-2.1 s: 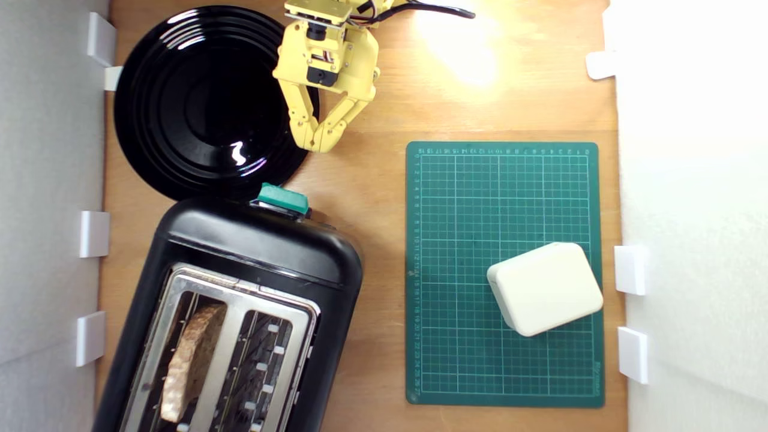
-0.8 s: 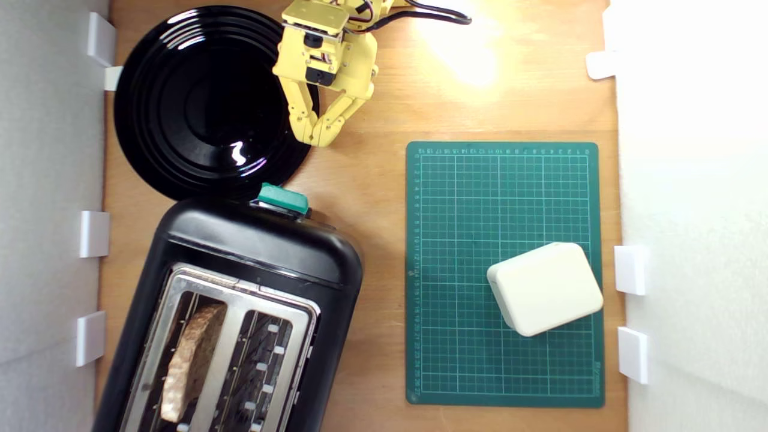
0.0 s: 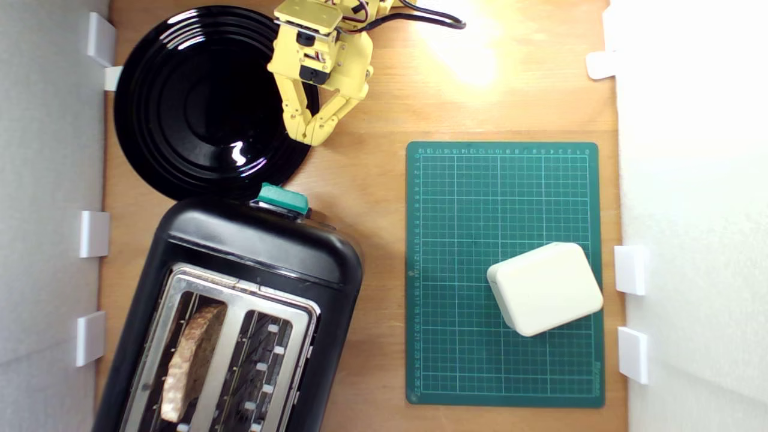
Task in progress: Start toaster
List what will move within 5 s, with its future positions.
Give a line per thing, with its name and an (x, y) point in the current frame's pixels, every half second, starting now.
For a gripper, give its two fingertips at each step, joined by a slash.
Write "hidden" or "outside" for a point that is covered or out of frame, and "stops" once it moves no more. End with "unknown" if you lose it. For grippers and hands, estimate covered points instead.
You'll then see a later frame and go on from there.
slice of bread: (192, 361) (192, 361) (192, 361) (192, 361) (192, 361) (192, 361) (193, 360) (195, 359) (200, 355) (208, 349) (214, 346)
yellow robot gripper: (300, 140)/(308, 143) (298, 139)/(306, 142) (283, 147)/(293, 151) (272, 159)/(283, 164) (275, 186)/(285, 190) (278, 203)/(288, 206) (278, 204)/(288, 207) (275, 206)/(285, 209) (276, 207)/(286, 210) (281, 209)/(290, 211) (283, 209)/(292, 211)

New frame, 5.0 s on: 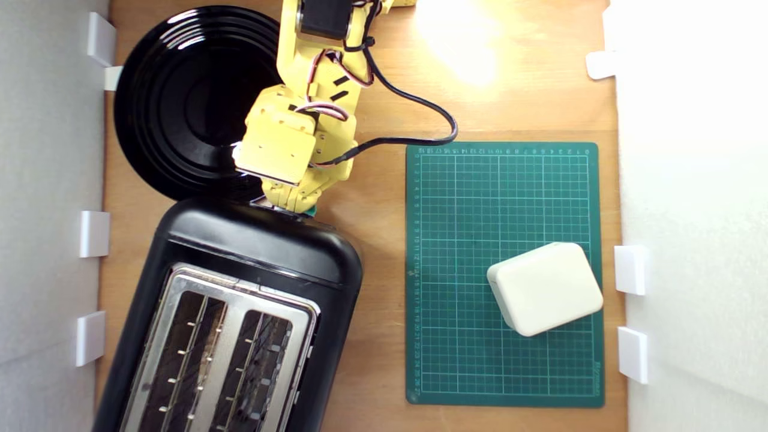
yellow robot gripper: (283, 209)/(292, 211) (284, 209)/(293, 211) (286, 211)/(294, 214) (286, 211)/(294, 214) (286, 211)/(294, 214) (286, 212)/(294, 215) (285, 213)/(293, 216) (282, 210)/(291, 213) (285, 196)/(295, 198) (292, 162)/(302, 163) (299, 138)/(308, 140)

